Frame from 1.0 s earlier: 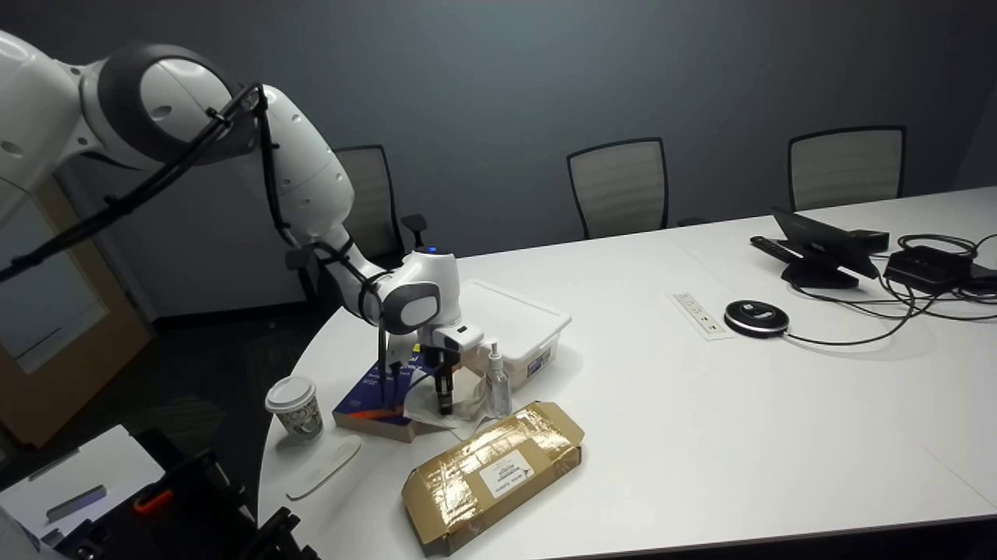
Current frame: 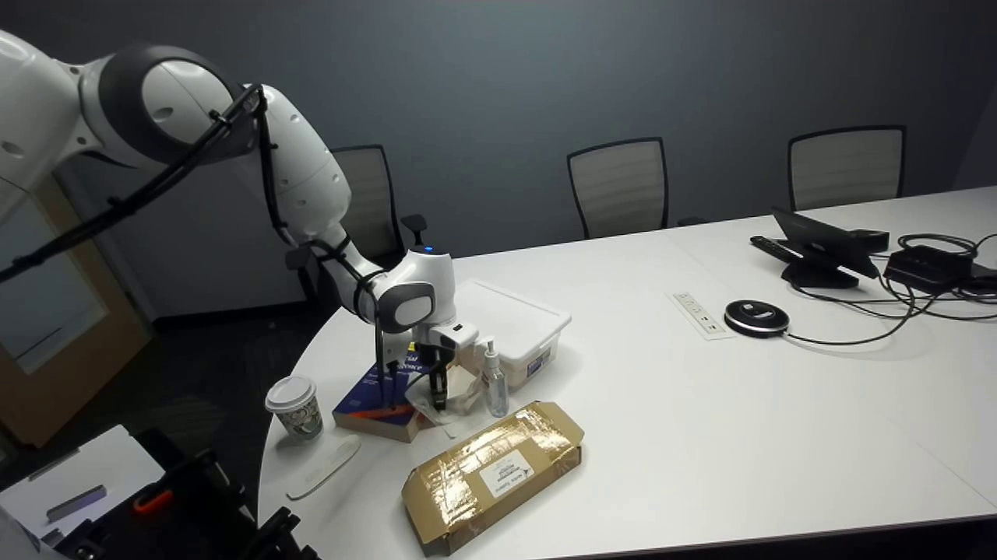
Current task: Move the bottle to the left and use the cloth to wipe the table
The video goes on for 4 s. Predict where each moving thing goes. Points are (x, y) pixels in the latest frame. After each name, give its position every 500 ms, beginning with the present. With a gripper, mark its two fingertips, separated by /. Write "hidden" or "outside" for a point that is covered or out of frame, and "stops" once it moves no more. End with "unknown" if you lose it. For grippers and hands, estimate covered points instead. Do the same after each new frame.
white cloth: (442, 395) (442, 380) (441, 365) (421, 340) (389, 320) (364, 327) (353, 359) (349, 369) (349, 369)
gripper: (441, 408)/(441, 407) (445, 402)/(445, 402) (436, 373)/(436, 373) (407, 340)/(407, 339) (373, 317)/(373, 317) (354, 329)/(354, 329) (366, 352)/(356, 347) (378, 337)/(353, 326) (391, 327)/(367, 315)

